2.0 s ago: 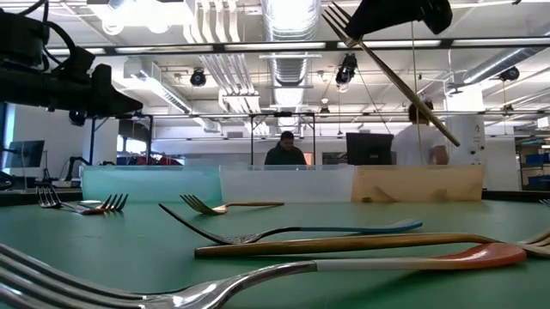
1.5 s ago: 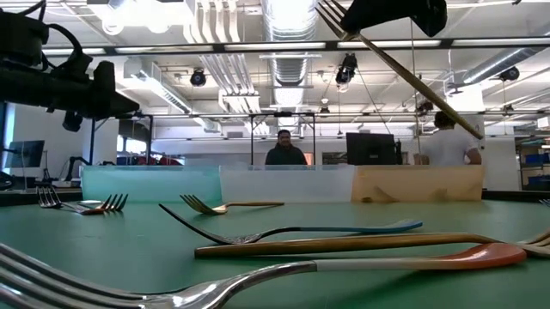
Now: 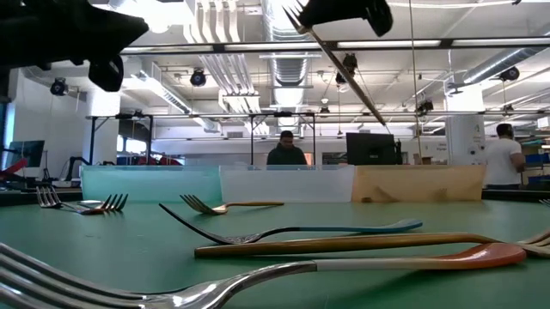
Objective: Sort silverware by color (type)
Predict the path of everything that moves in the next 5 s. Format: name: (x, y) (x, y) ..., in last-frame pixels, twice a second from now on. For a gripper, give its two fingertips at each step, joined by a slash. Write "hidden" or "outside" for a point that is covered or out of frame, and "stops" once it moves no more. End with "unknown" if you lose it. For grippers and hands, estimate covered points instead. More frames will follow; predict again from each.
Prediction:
gold fork: (333, 60) (315, 51) (296, 42) (287, 36) (279, 35) (244, 44) (199, 83) (174, 129) hidden hidden hidden
robot's left gripper: (147, 27)/(146, 25) (205, 34)/(200, 15) (264, 30)/(268, 16) (295, 16)/(301, 2) (289, 18)/(289, 17) (270, 18)/(270, 18) (188, 106)/(188, 106) (174, 154)/(175, 153) (179, 131)/(180, 129) (177, 51)/(176, 47) (70, 48)/(71, 43)
robot's right gripper: (301, 22)/(301, 22) outside outside outside outside outside (333, 43)/(338, 50) (337, 87)/(341, 88) (341, 95)/(346, 95) (356, 104)/(359, 103) (357, 112)/(360, 110)

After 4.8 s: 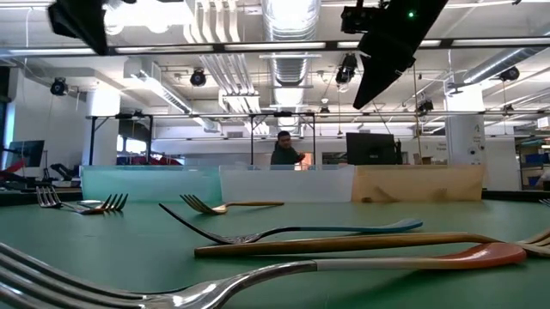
robot's left gripper: (100, 53)/(101, 49) (56, 59)/(56, 55) (35, 112)/(31, 112) (58, 149)/(49, 149) (67, 185)/(60, 186) (78, 188)/(73, 189) (59, 204)/(54, 205) (85, 189)/(80, 189) (81, 194)/(74, 194) (67, 218)/(59, 219) (84, 203)/(77, 203)
robot's right gripper: (357, 107)/(360, 105) (350, 114)/(354, 112) stops

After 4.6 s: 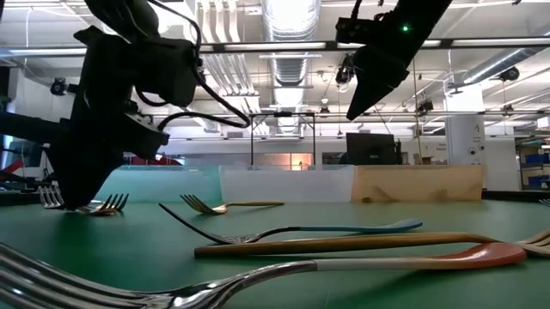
silver fork with pink handle: (74, 205) (78, 204) (72, 203) (52, 203) (50, 202) (77, 208) (88, 210) (88, 210) (89, 202) (92, 187) (95, 173)
robot's left gripper: (71, 210)/(63, 211) (85, 206)/(77, 207) (76, 220)/(69, 221) (67, 205)/(67, 205) (161, 111)/(161, 111) (87, 168)/(87, 168) (74, 191)/(65, 189) (106, 195)/(92, 193) (94, 227)/(80, 230) (85, 227)/(85, 227) (113, 180)/(113, 180)
robot's right gripper: (351, 118)/(354, 115) (351, 118)/(354, 115) (352, 119)/(355, 116) (352, 119)/(355, 116) (355, 120)/(357, 117) (368, 125)/(370, 122) (368, 125)/(369, 121) (367, 125)/(369, 121) stops

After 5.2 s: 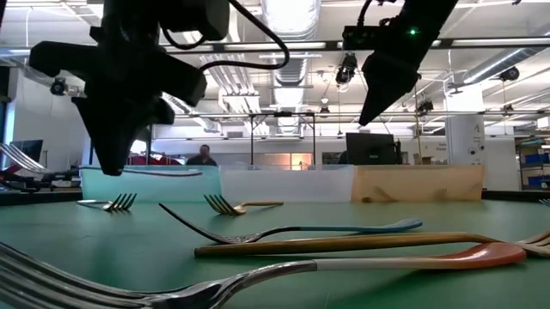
silver fork with pink handle: (96, 167) (137, 127) (177, 86) (217, 45) (252, 64) hidden hidden hidden hidden hidden hidden
robot's left gripper: (106, 173)/(106, 173) (140, 132)/(140, 132) (186, 69)/(186, 69) (225, 42)/(225, 42) (258, 64)/(258, 64) (277, 133)/(277, 133) (266, 154)/(266, 152) (255, 144)/(255, 143) (244, 172)/(250, 171) (245, 192)/(256, 189) (241, 222)/(249, 225)
robot's right gripper: (363, 123)/(365, 120) (363, 123)/(365, 120) (342, 113)/(346, 112) (337, 110)/(341, 110) (331, 109)/(336, 108) (332, 110)/(336, 109) (344, 117)/(348, 116) stops

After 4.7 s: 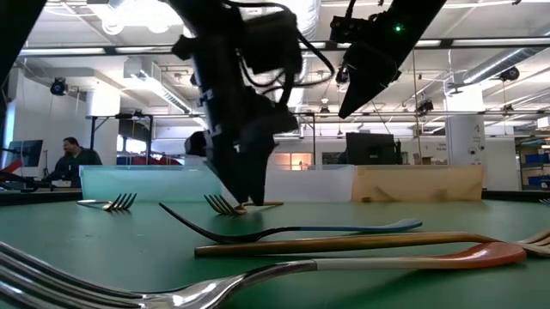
gold fork: (242, 205) (252, 204) (224, 134) (177, 133) hidden hidden hidden hidden hidden hidden hidden
robot's left gripper: (242, 205)/(254, 206) (246, 218)/(247, 219) (225, 139)/(225, 139) (163, 130)/(163, 130) (152, 161)/(152, 161) (140, 158)/(149, 155) (103, 166)/(99, 162) (116, 193)/(108, 189) (120, 195)/(127, 194) (117, 187)/(138, 185) (64, 179)/(106, 182)

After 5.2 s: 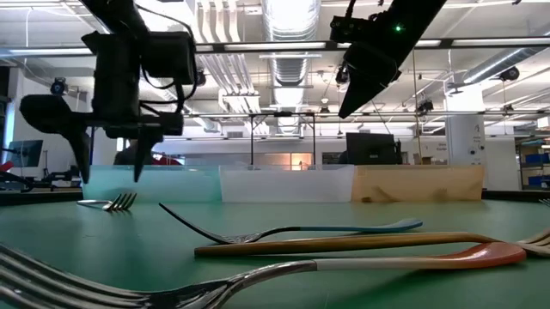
gold fork with white handle: (108, 203) (108, 203) (108, 203) (119, 196) (138, 167) (158, 135) (167, 125) (174, 112) (171, 144) (166, 188) hidden
robot's left gripper: (85, 181)/(130, 181) (85, 197)/(127, 195) (88, 211)/(118, 208) (109, 206)/(109, 206) (134, 178)/(134, 178) (150, 140)/(151, 140) (163, 135)/(163, 135) (173, 108)/(173, 108) (172, 149)/(172, 149) (164, 138)/(185, 135) (148, 140)/(185, 139)

